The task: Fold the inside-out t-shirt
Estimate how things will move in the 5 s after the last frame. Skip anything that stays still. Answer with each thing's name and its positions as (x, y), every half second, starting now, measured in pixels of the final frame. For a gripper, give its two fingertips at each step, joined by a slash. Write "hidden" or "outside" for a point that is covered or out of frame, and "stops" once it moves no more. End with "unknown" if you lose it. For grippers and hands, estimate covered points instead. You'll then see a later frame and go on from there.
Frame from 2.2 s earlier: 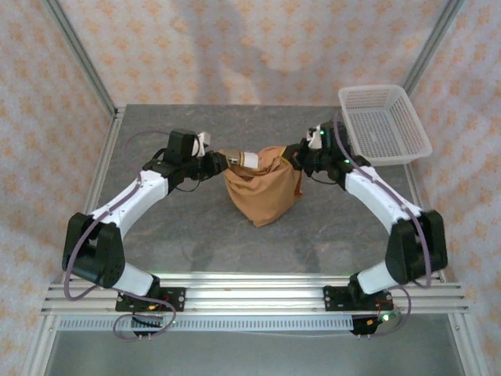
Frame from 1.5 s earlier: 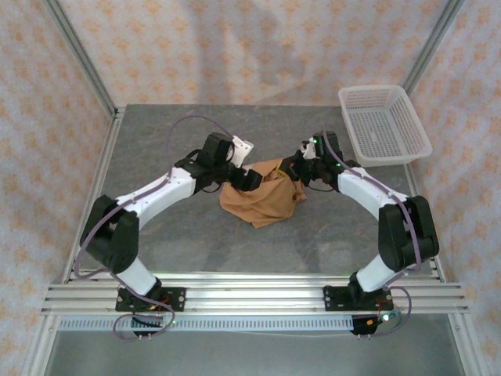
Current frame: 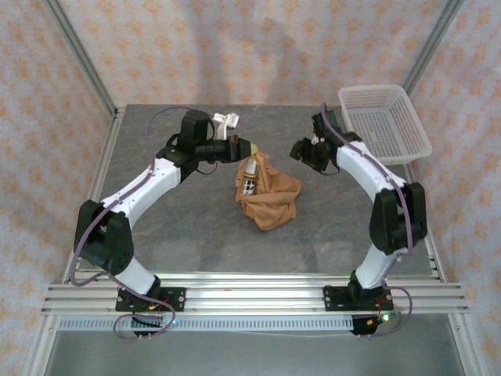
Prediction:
orange-brown t-shirt: (268, 191) (268, 184) (265, 177) (272, 180) (271, 183) (271, 186) (270, 188) (275, 174) (240, 124) (229, 158) (250, 182)
robot's left gripper: (256, 149)/(256, 149) (258, 139)/(258, 139) (237, 141)/(237, 141) (234, 153)/(234, 153) (245, 171)/(256, 172) (246, 173)/(265, 181) (242, 177)/(249, 180) (248, 139)/(249, 139) (191, 78)/(191, 78) (217, 113)/(218, 113) (283, 119)/(283, 119)
robot's right gripper: (294, 155)/(306, 162) (267, 173)/(275, 180) (281, 142)/(281, 142) (321, 151)/(321, 151) (310, 172)/(310, 172) (310, 166)/(310, 166) (310, 166)/(310, 166) (311, 156)/(311, 156) (342, 75)/(342, 75) (297, 124)/(300, 126) (302, 135)/(311, 142)

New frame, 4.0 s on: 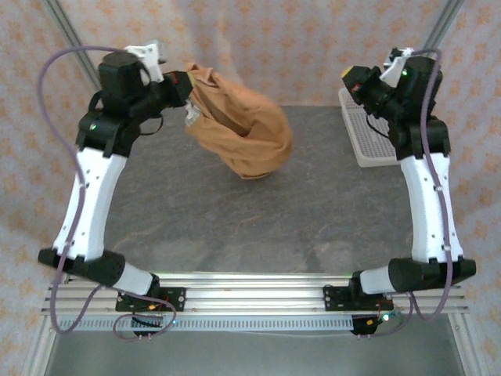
orange-brown t-shirt: (240, 124) (229, 158) (250, 182) (284, 184) (276, 180) (269, 176) (263, 176) (263, 181) (262, 187) (262, 188) (267, 186)
robot's left gripper: (190, 78)/(191, 78) (218, 113)/(218, 113) (283, 120)/(284, 120) (242, 167)/(267, 165) (250, 203)/(266, 202) (260, 201)/(260, 200) (206, 154)/(207, 153) (202, 164)/(202, 163) (207, 173)/(219, 171) (220, 204)/(231, 202) (230, 199)/(245, 196)
robot's right gripper: (342, 74)/(342, 74) (297, 125)/(299, 127) (303, 135)/(312, 142) (320, 158)/(331, 165) (309, 190)/(322, 195) (315, 184)/(315, 184) (345, 157)/(345, 157) (345, 172)/(345, 172) (308, 186)/(323, 190) (295, 210)/(297, 210) (307, 163)/(307, 163)

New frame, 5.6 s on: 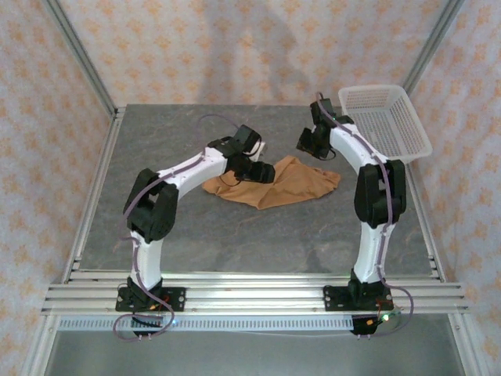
orange-brown t-shirt: (275, 183) (275, 183) (273, 183) (265, 181) (268, 179) (271, 178) (273, 176) (277, 179) (280, 181) (279, 182) (282, 190)
robot's left gripper: (254, 177)/(271, 179) (262, 183)/(269, 186) (259, 176)/(259, 176) (253, 165)/(253, 165) (256, 171)/(256, 171) (253, 169)/(254, 169) (258, 161)/(259, 161) (263, 176)/(277, 179) (276, 173)/(280, 173) (281, 161)/(282, 161) (278, 186)/(279, 186)
robot's right gripper: (301, 148)/(308, 152) (303, 170)/(310, 174) (291, 188)/(291, 188) (301, 184)/(303, 185) (265, 175)/(274, 180) (273, 179)/(273, 179) (288, 147)/(288, 147) (289, 154)/(289, 154) (290, 151)/(290, 151) (307, 163)/(307, 163) (303, 170)/(310, 174)

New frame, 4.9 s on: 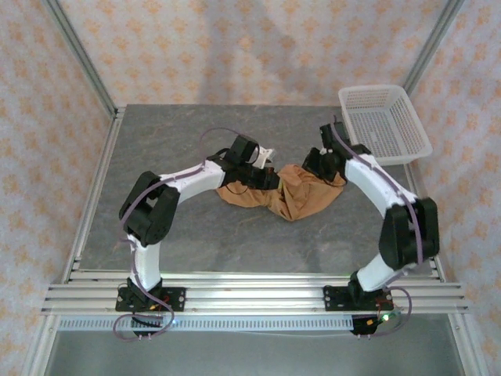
orange-brown t-shirt: (283, 190) (280, 190) (280, 190) (281, 190) (281, 190) (281, 190) (281, 190) (280, 183) (283, 183) (283, 183) (269, 155)
robot's left gripper: (281, 185)/(281, 185) (276, 181)/(276, 181) (278, 180)/(278, 180) (285, 177)/(286, 177) (283, 182)/(283, 182) (281, 186)/(281, 186) (280, 187)/(280, 187) (281, 169)/(281, 169) (258, 173)/(274, 170) (207, 190)/(225, 187) (220, 178)/(220, 177)
robot's right gripper: (306, 167)/(310, 170) (284, 192)/(294, 196) (306, 171)/(306, 171) (306, 177)/(308, 177) (294, 190)/(296, 191) (289, 188)/(294, 192) (292, 189)/(292, 189) (308, 158)/(308, 158) (324, 155)/(324, 155) (336, 155)/(336, 155) (342, 147)/(342, 147)

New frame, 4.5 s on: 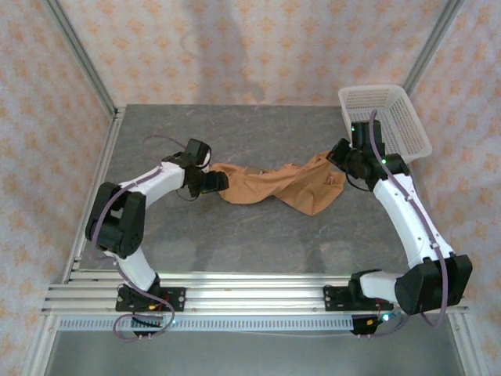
orange-brown t-shirt: (283, 183) (269, 155) (257, 137) (261, 164) (264, 190) (264, 190) (263, 188) (259, 181) stops
robot's left gripper: (207, 190)/(225, 186) (220, 179)/(221, 178) (164, 107)/(165, 107) (174, 115)/(174, 115) (205, 141)/(221, 139) (202, 203)/(214, 203) (198, 223)/(208, 223) (183, 201)/(183, 201) (180, 186)/(185, 184) (248, 187)/(264, 190) (280, 205)/(289, 210)
robot's right gripper: (336, 155)/(336, 155) (342, 148)/(342, 148) (382, 93)/(382, 93) (396, 90)/(396, 90) (324, 106)/(338, 114) (295, 175)/(312, 181) (293, 224)/(310, 229) (314, 199)/(314, 199) (307, 176)/(307, 176) (322, 182)/(328, 185) (320, 197)/(325, 200)

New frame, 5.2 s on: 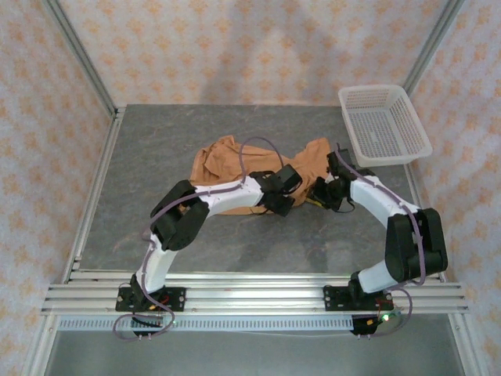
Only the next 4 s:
robot's left gripper: (281, 205)/(282, 206) (277, 188)/(278, 188) (271, 180)/(272, 180) (262, 188)/(278, 191) (272, 196)/(280, 199) (269, 183)/(269, 183) (267, 177)/(267, 177) (263, 185)/(263, 186) (269, 195)/(269, 195)
robot's right gripper: (310, 197)/(316, 201) (292, 186)/(295, 189) (327, 179)/(327, 179) (321, 180)/(330, 186) (303, 192)/(310, 196) (281, 191)/(287, 195) (281, 190)/(281, 190) (299, 205)/(299, 205) (291, 201)/(291, 201)

